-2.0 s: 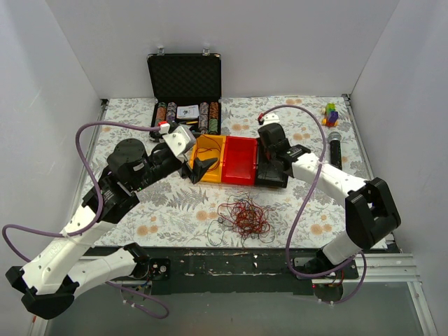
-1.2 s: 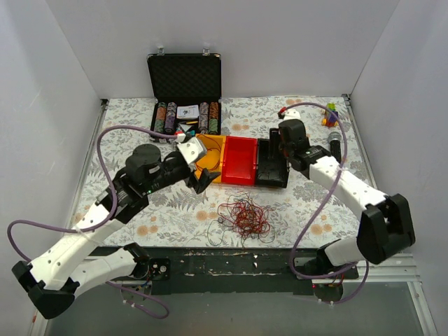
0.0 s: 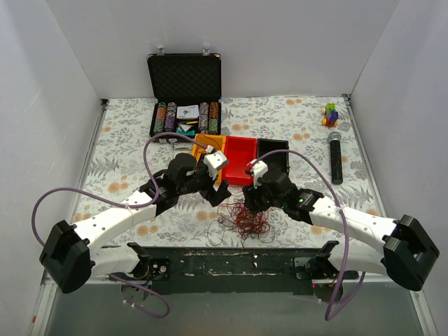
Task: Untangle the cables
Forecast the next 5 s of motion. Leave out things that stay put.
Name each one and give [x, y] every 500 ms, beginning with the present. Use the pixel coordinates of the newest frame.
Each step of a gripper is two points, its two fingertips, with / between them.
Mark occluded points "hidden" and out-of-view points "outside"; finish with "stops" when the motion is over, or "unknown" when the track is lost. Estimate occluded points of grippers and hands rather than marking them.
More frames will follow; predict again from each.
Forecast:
tangle of thin wires: [242, 220] [242, 220] [242, 220] [242, 220] [238, 212] [229, 191] [230, 190] [230, 191] [230, 192] [209, 178] [237, 191]
thin black cable: [243, 215] [243, 215] [243, 215] [243, 215] [239, 205] [232, 181] [233, 173] [235, 166] [236, 160] [243, 143] [260, 153]
short thin red wire: [246, 217] [246, 217] [246, 217] [246, 217] [241, 207] [231, 186] [232, 184] [233, 184] [234, 184] [215, 173] [246, 183]
long red cable: [246, 217] [246, 217] [246, 217] [246, 217] [241, 207] [229, 182] [230, 180] [231, 181] [231, 181] [212, 173] [245, 182]
robot's left gripper: [218, 176]/[231, 194] [215, 178]/[229, 195] [211, 179]/[225, 195] [202, 182]/[218, 198] [201, 181]/[217, 196] [202, 180]/[218, 196] [209, 179]/[224, 196] [226, 192]/[227, 194] [212, 195]/[213, 196] [171, 178]/[172, 179] [164, 182]/[167, 184]
robot's right gripper: [245, 203]/[255, 195] [246, 196]/[256, 187] [240, 197]/[248, 188] [239, 189]/[239, 189] [234, 162]/[234, 162] [240, 133]/[240, 133] [245, 112]/[245, 112] [239, 105]/[239, 105] [249, 96]/[249, 96] [287, 91]/[287, 91] [332, 83]/[332, 83]

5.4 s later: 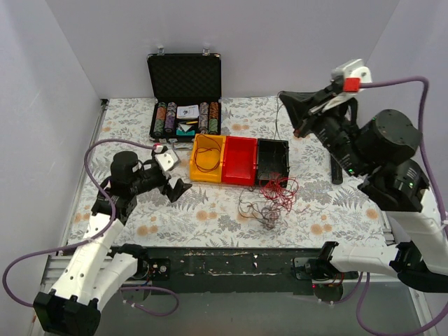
tangle of thin wires: [267, 206] [237, 199] [226, 196] [220, 204] [216, 206] [212, 208] [206, 211] [201, 216] stops
thin black cable: [274, 165] [247, 159] [239, 159] [265, 142] [302, 130] [340, 119] [372, 116] [400, 116] [346, 107] [313, 131] [249, 85]
short thin red wire: [278, 194] [244, 185] [234, 182] [231, 184] [234, 189] [237, 194] stops
long red cable: [279, 192] [244, 183] [233, 180] [226, 189] [220, 196] [214, 202] [209, 206] [205, 209] stops
robot's left gripper: [178, 162]/[193, 185] [221, 172]/[229, 197] [228, 178]/[228, 179] [215, 194]/[215, 196] [202, 204]/[202, 206] [193, 209]/[193, 211] [187, 212]/[187, 214] [190, 202]/[191, 209] [205, 189]/[207, 197] stops
robot's right gripper: [282, 92]/[282, 92] [260, 101]/[260, 101] [256, 106]/[256, 106] [308, 76]/[308, 76] [391, 46]/[391, 46] outside outside outside [428, 54]/[428, 54] [327, 53]/[327, 53] [296, 25]/[296, 25]

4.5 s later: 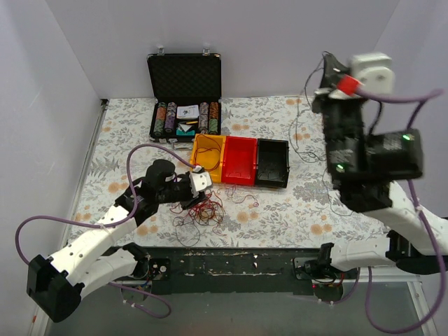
thin black cable: [314, 132] [249, 86] [267, 92] [282, 96] [280, 102] [274, 116] [270, 136] [270, 151] [272, 157] [271, 160] [271, 164]
robot's right gripper: [329, 53]/[329, 53] [295, 25]/[295, 25] [302, 28]/[302, 28] [311, 28]/[311, 28] [304, 37]/[304, 37] [291, 67]/[291, 67] [288, 95]/[288, 95] [296, 122]/[296, 122] [296, 130]/[296, 130] [282, 137]/[282, 137] [274, 152]/[274, 152]

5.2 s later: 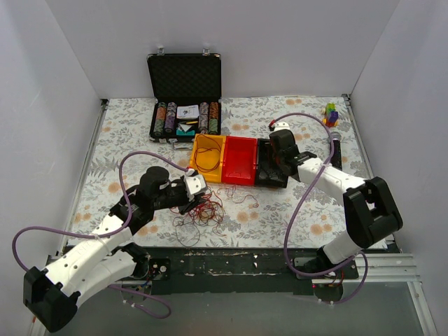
robot's right gripper: [273, 160]/[273, 160] [273, 153]/[276, 153] [269, 146]/[278, 144] [270, 129]/[278, 128] [276, 169]/[276, 169] [271, 192]/[274, 192] [269, 181]/[271, 181] [272, 167]/[274, 167] [269, 164]/[272, 164] [269, 163]/[276, 163] [237, 192]/[248, 187]

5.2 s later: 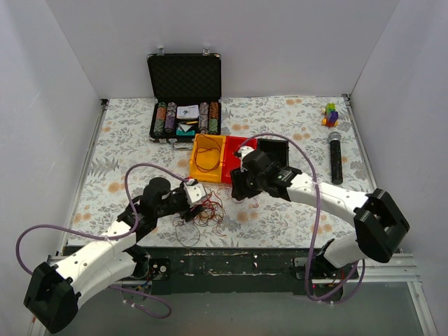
short thin red wire: [239, 196] [240, 191] [239, 172] [236, 140] [238, 143] [243, 153] [242, 159] [241, 164] [240, 167] hidden hidden
robot's left gripper: [200, 192]/[206, 207] [199, 193]/[205, 208] [199, 193]/[205, 208] [199, 193]/[205, 207] [198, 193]/[204, 207] [199, 193]/[204, 207] [199, 193]/[204, 208] [199, 182]/[206, 197] [192, 198]/[198, 212] [195, 200]/[200, 214] [196, 201]/[200, 213]
robot's right gripper: [232, 194]/[243, 190] [232, 190]/[232, 190] [240, 164]/[240, 164] [239, 143]/[239, 143] [236, 141]/[236, 141] [243, 153]/[243, 153] [234, 153]/[236, 153] [235, 147]/[242, 147] [230, 196]/[240, 190] [213, 197]/[221, 191] [215, 196]/[215, 196]

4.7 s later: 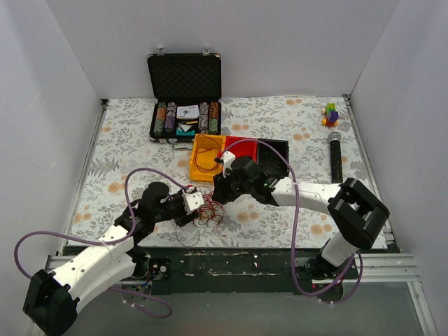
tangle of thin wires: [199, 216] [202, 215] [213, 208] [213, 209] [219, 210] [221, 217] [222, 218] [230, 219] stops
long red cable: [206, 209] [209, 207] [212, 189] [222, 179] [234, 161] [240, 152] [253, 137] [254, 142] [235, 158] [228, 158] [224, 158]
robot's left gripper: [196, 201]/[200, 213] [196, 201]/[200, 212] [195, 201]/[199, 212] [198, 178]/[205, 195] [203, 178]/[210, 197] [218, 193]/[221, 213] [218, 207]/[219, 208] [207, 193]/[211, 211] [218, 151]/[226, 177] [225, 153]/[232, 173] [231, 163]/[236, 182]
robot's right gripper: [212, 198]/[219, 193] [218, 190]/[218, 190] [226, 171]/[226, 171] [239, 150]/[239, 150] [256, 125]/[256, 125] [256, 106]/[256, 106] [298, 76]/[298, 76] [307, 66]/[307, 66] [231, 119]/[231, 119] [230, 118]/[230, 118] [222, 118]/[222, 118]

